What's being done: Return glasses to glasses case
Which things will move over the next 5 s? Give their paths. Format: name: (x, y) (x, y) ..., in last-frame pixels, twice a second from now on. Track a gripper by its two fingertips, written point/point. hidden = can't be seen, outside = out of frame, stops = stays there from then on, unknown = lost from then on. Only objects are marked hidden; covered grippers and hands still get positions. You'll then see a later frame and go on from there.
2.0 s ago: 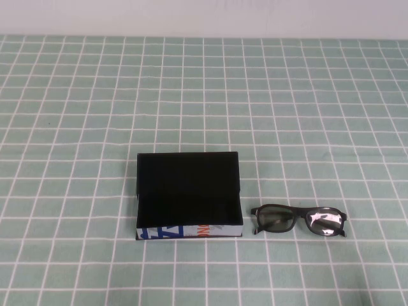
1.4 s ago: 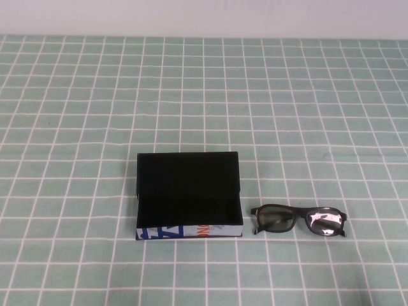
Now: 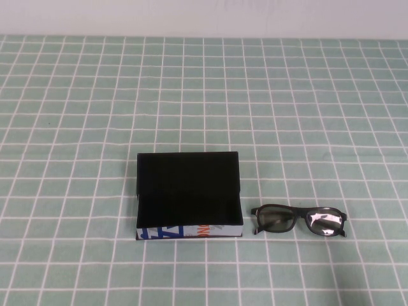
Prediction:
black sunglasses: (299, 220) (299, 220) (299, 220) (299, 220) (299, 220) (299, 220) (299, 220) (299, 220) (300, 217) (301, 213) (302, 210)
robot's left gripper: outside outside outside outside outside (46, 197)/(46, 197) (49, 199)/(49, 199) (51, 206)/(51, 206) stops
robot's right gripper: outside outside outside outside outside (352, 167)/(352, 167) (306, 203)/(313, 185) (305, 209)/(311, 192) (299, 219)/(304, 202) (298, 220)/(301, 209) (297, 211)/(297, 209)

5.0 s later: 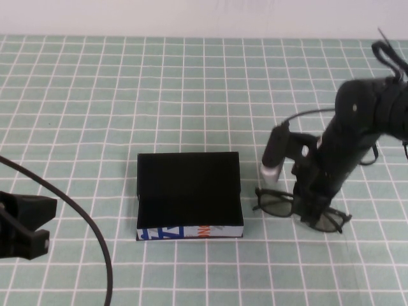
black sunglasses: (302, 210) (256, 208) (209, 205) (191, 207) (191, 212) (192, 217) (192, 220) (192, 220) (192, 220) (191, 222) (189, 217)
robot's left gripper: (51, 207)/(51, 207) (51, 208)/(51, 208) (51, 208)/(51, 208) (51, 209)/(51, 209) (51, 209)/(51, 209) (64, 216)/(64, 216) (129, 230)/(129, 230) (166, 241)/(166, 241) (167, 252)/(167, 252) (167, 247)/(167, 247) (169, 241)/(169, 241)
robot's right gripper: (297, 211)/(297, 209) (261, 148)/(261, 146) (190, 194)/(190, 192) (191, 207)/(191, 206) (190, 206)/(190, 202) (178, 181)/(178, 180) (198, 138)/(198, 138) (203, 107)/(203, 107) (201, 143)/(201, 143) (186, 154)/(186, 154) (166, 162)/(166, 162)

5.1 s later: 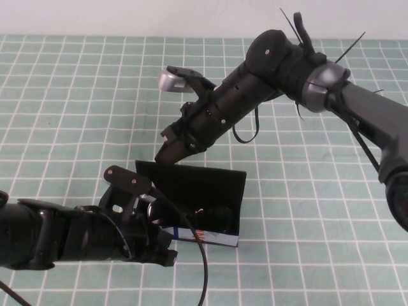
black glasses case: (187, 202) (187, 214) stops
robot's left gripper: (169, 241)/(169, 241) (169, 241)/(169, 241) (189, 205)/(189, 205) (139, 301)/(139, 301) (48, 118)/(48, 118) outside outside outside outside outside outside
robot's right gripper: (162, 162)/(162, 162) (176, 200)/(177, 200) (192, 108)/(192, 107) (252, 38)/(252, 38) outside outside outside stops

